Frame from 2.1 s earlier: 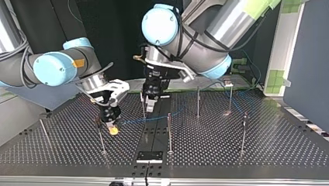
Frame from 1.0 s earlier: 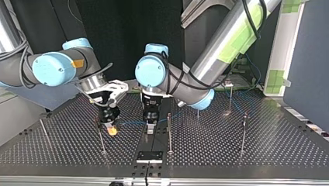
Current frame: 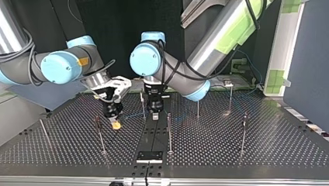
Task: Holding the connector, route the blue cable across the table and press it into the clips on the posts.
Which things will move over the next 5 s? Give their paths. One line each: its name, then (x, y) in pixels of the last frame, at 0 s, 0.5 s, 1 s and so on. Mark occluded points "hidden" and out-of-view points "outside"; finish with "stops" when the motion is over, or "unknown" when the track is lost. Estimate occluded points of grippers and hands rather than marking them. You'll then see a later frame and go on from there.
blue cable with connector: (202, 99) (202, 97) (202, 96) (200, 95) (199, 94) (198, 94) (198, 95) (197, 95) stops
robot's left gripper: (156, 118) (156, 112) (158, 100) (159, 87) (159, 85) (156, 88) (156, 96) (158, 100) (159, 105) (159, 100) (150, 89)
robot's right gripper: (120, 121) (122, 110) (123, 103) (123, 96) (127, 83) (121, 87) (119, 92) (114, 96) (108, 100) (105, 100) (104, 99)

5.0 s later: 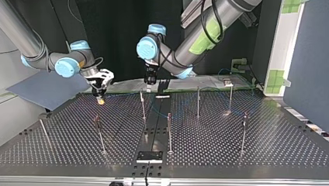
blue cable with connector: (194, 96) (193, 96) (192, 96) (190, 97) (190, 97) (190, 97) (190, 97) (190, 97) (188, 98) (184, 101) (181, 103)
robot's left gripper: (150, 89) (133, 80) (126, 83) (127, 83) (126, 88) (122, 97) (127, 96) (124, 97) (126, 97) (124, 100) (115, 115)
robot's right gripper: (104, 99) (101, 99) (96, 98) (88, 100) (90, 99) (90, 99) (90, 99) (90, 100) (82, 107) (69, 116) (69, 117)

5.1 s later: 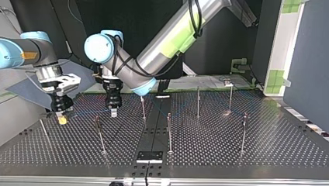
robot's left gripper: (114, 116) (112, 121) (121, 132) (121, 132) (119, 126) (117, 117) (109, 113) (117, 115) (127, 116) (133, 106) (141, 90)
robot's right gripper: (68, 117) (68, 120) (66, 124) (66, 125) (66, 125) (66, 125) (67, 125) (68, 125) stops

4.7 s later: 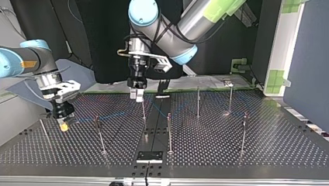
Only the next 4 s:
robot's left gripper: (137, 99) (143, 85) (149, 77) (155, 69) (162, 61) (169, 52) stops

